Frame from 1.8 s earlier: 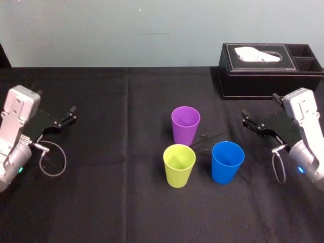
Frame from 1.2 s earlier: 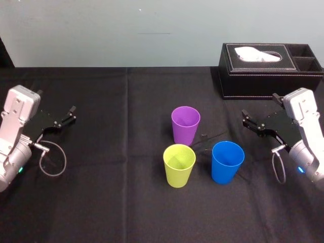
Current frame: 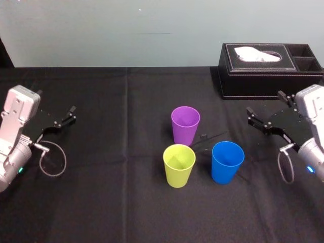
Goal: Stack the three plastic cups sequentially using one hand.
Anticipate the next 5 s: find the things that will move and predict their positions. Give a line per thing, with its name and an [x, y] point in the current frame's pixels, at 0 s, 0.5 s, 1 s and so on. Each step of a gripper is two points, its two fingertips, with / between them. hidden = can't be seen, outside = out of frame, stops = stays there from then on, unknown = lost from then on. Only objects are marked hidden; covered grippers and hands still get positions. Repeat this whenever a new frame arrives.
blue plastic cup: [227, 162] [227, 162] [227, 162] [227, 162] [227, 162] [227, 162] [227, 162] [228, 162] [228, 161] [230, 158] [236, 143]
robot's right gripper: [247, 109]/[276, 95] [259, 116]/[287, 100] [258, 143]/[280, 122] [242, 169]/[261, 146] [231, 178]/[249, 155] [224, 176]/[242, 154] [217, 170]/[235, 149] [216, 170]/[233, 148] [218, 167]/[231, 151] [218, 166]/[231, 151] [227, 149]/[242, 135]

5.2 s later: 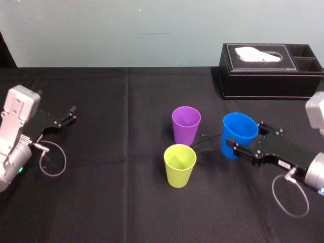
blue plastic cup: [238, 135] [226, 109] [206, 99] [192, 99] [188, 99] [188, 103] [188, 104] [187, 117] [186, 122] stops
robot's right gripper: [227, 139]/[243, 125] [216, 114]/[232, 99] [196, 104]/[212, 89] [184, 103]/[200, 89] [179, 102]/[194, 88] [178, 109]/[193, 95] [178, 109]/[193, 95] [176, 111]/[196, 92] [182, 114]/[203, 94] [197, 134]/[215, 111] [204, 153]/[221, 129]

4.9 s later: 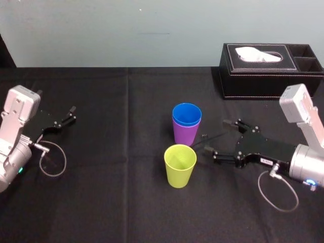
lime green plastic cup: [179, 165] [179, 165] [179, 165] [179, 165] [179, 165] [178, 164] [178, 163] [179, 162] [182, 154] [190, 132] [194, 113]
robot's right gripper: [204, 149]/[221, 126] [198, 175]/[212, 148] [188, 182]/[202, 156] [181, 182]/[193, 157] [172, 177]/[185, 152] [169, 177]/[182, 152] [170, 175]/[181, 153] [171, 173]/[180, 155] [172, 170]/[182, 152] [184, 141]/[197, 122] [186, 117]/[200, 100]

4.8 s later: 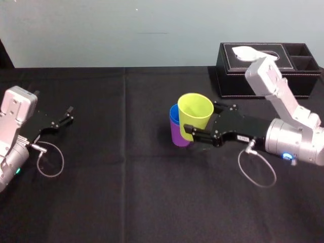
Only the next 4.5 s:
lime green plastic cup: [194, 116] [192, 109] [190, 101] [189, 95] [187, 99] [187, 107] [186, 118] stops
robot's right gripper: [187, 126]/[200, 109] [185, 105]/[199, 88] [182, 102]/[196, 86] [180, 106]/[193, 90] [179, 110]/[192, 95] [178, 111]/[191, 95] [176, 114]/[194, 92] [177, 112]/[195, 91] [199, 101]/[221, 83] [228, 103]/[252, 89]

